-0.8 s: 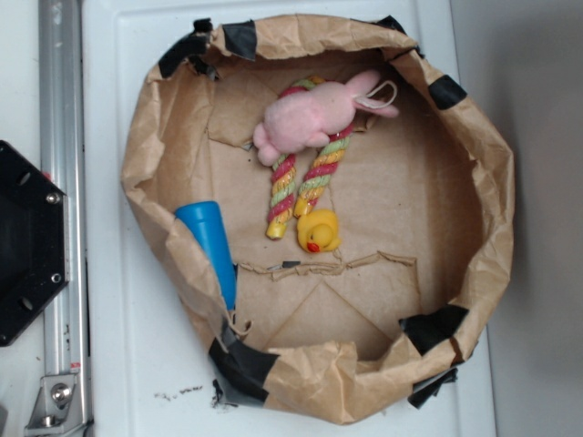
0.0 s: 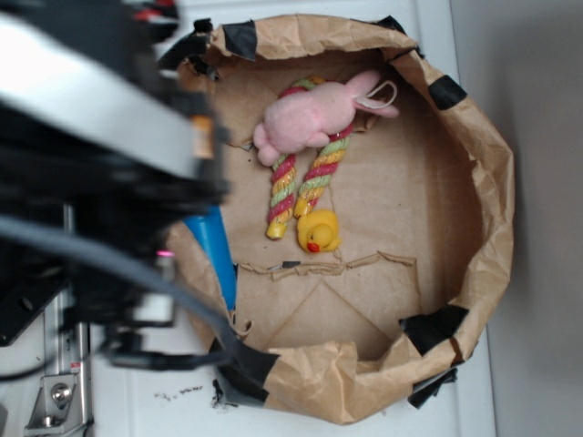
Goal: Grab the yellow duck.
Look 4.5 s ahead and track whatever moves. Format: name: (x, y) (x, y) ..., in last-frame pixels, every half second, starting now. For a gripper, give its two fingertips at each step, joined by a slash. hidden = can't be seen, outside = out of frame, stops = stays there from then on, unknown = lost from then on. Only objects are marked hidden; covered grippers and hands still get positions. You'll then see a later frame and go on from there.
yellow rubber duck: (318, 231) (293, 231) (268, 231) (248, 231) hidden (233, 215) hidden hidden (230, 220) (230, 220)
black robot gripper: (141, 305)/(146, 82) (213, 280)/(215, 106) (286, 255)/(284, 131) (328, 248)/(325, 161) (251, 314)/(253, 214) (245, 265)/(246, 165) (223, 253)/(223, 159) (229, 246)/(219, 168) (236, 240)/(220, 186) (237, 238)/(221, 200)

